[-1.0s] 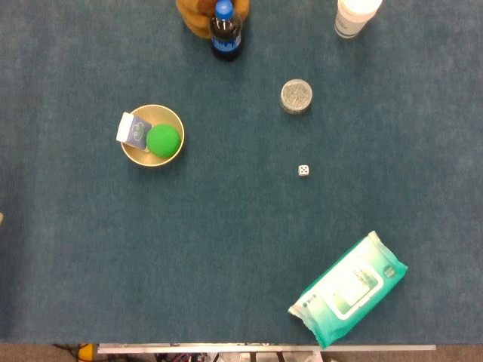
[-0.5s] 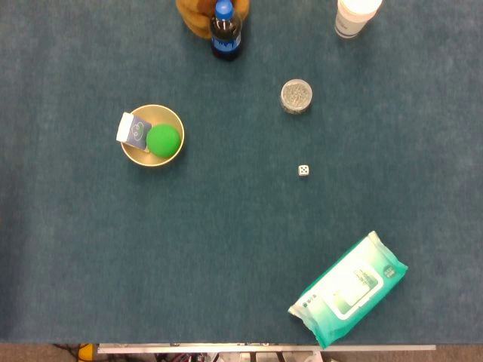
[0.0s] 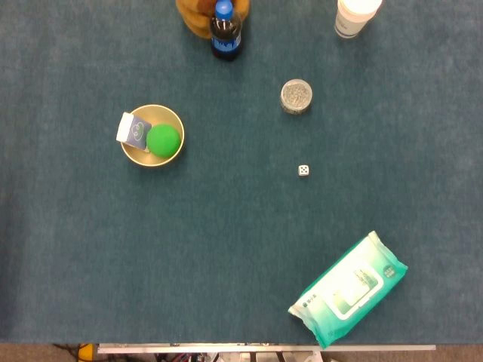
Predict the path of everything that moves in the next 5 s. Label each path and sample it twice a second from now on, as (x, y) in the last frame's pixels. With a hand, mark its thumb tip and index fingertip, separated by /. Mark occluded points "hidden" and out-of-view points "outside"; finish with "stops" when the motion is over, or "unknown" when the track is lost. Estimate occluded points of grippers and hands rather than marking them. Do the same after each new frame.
small white die: (303, 170) (303, 170) (303, 170) (303, 170) (303, 170) (303, 170) (303, 170) (303, 170) (303, 170) (308, 171) (314, 171)
right robot hand: outside (481, 151)/(474, 107) (436, 128)/(403, 100) (388, 130)/(353, 104) (356, 149)/(328, 139) (339, 166)/(313, 156) (327, 170)/(302, 160) (317, 171)/(293, 162) (315, 173)/(291, 167) (319, 173)/(299, 168) (326, 173)/(307, 167)

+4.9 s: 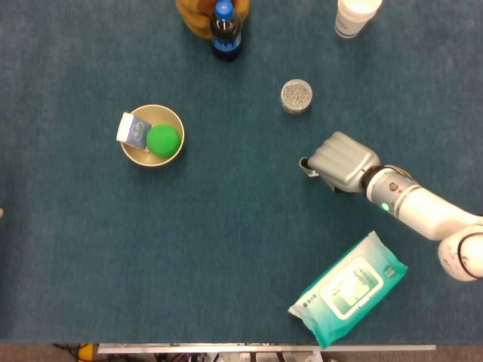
small white die: (313, 171) (318, 170) (318, 170) (318, 171) (317, 171) (317, 170) (315, 167) (311, 161) stops
left robot hand: (1, 211)/(0, 152) (2, 210)/(0, 152) (3, 210)/(0, 152) (3, 210)/(0, 152) (2, 211)/(0, 152) (2, 212)/(0, 153) (2, 212)/(0, 153) (1, 213)/(0, 154) (1, 213)/(0, 154) (5, 210)/(0, 152) (17, 195)/(6, 137)
right robot hand: (324, 173)/(305, 168) (336, 170)/(317, 164) (337, 173)/(317, 167) (336, 175)/(317, 169) (335, 175)/(316, 170) (334, 174)/(315, 168) (332, 170)/(312, 163) (331, 166)/(310, 156) (334, 163)/(312, 152) (369, 145)/(343, 127) (446, 136)/(411, 104)

